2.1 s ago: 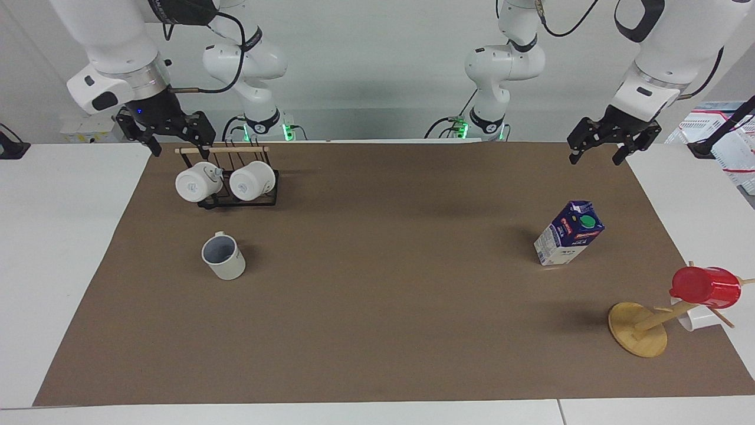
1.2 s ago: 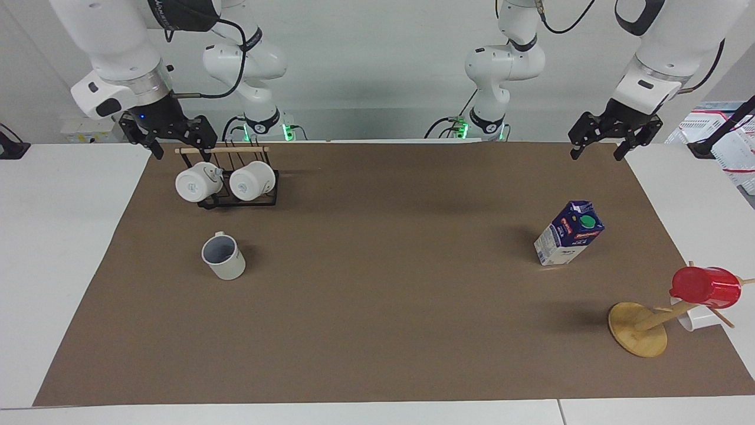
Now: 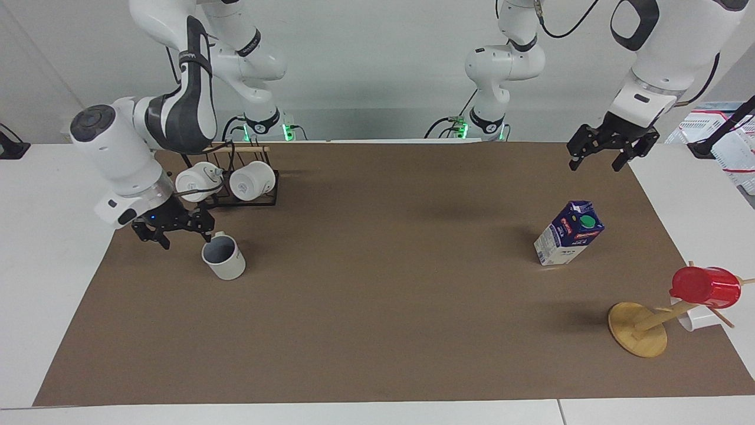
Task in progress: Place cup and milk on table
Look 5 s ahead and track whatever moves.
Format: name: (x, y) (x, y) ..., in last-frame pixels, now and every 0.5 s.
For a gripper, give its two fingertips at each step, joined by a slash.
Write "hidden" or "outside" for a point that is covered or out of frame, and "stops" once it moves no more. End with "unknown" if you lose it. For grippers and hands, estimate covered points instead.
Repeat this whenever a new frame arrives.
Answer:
white mug with dark interior: (223, 256) (223, 256) (223, 256) (248, 251) (286, 244) (342, 248) (346, 254) stops
blue and white milk carton: (569, 233) (569, 233) (569, 233) (571, 231) (576, 226) (577, 223) (548, 224) (492, 225) (446, 229) (407, 244) (394, 244)
robot's left gripper: (575, 169)/(615, 169) (578, 206)/(614, 205) (564, 226)/(597, 224) (571, 227)/(587, 226) (581, 213)/(597, 212) (583, 211)/(598, 210) (552, 212)/(568, 210) (495, 211)/(510, 209) (442, 216)/(457, 214) (400, 233)/(416, 230) (386, 232)/(402, 230)
robot's right gripper: (169, 246)/(208, 240) (185, 261)/(222, 255) (199, 261)/(218, 258) (209, 259)/(211, 259) (250, 243)/(252, 243) (326, 249)/(328, 249) (329, 258)/(330, 258) (334, 259)/(336, 259) (326, 260)/(340, 257) (245, 228)/(285, 228) (177, 173)/(220, 181)

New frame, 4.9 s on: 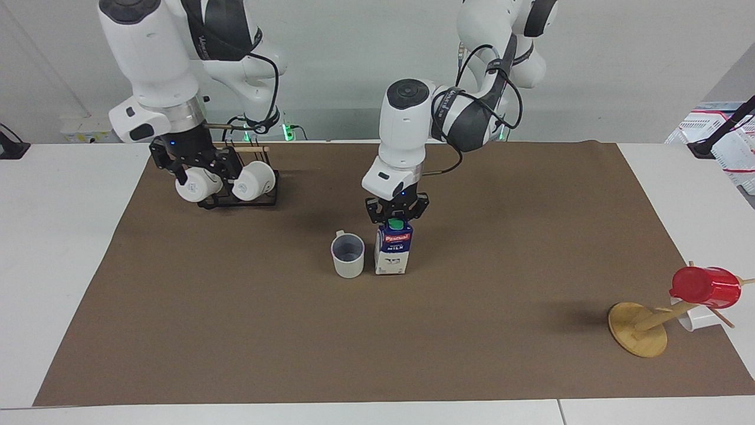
robot's left gripper: (386, 232)/(402, 230) (385, 235)/(401, 233) (376, 233)/(410, 229) (388, 216)/(425, 211) (477, 221)/(515, 215) (549, 197)/(587, 195) (581, 172)/(620, 170) (585, 164)/(624, 162) stops
robot's right gripper: (185, 182)/(228, 188) (149, 150)/(191, 157) stops

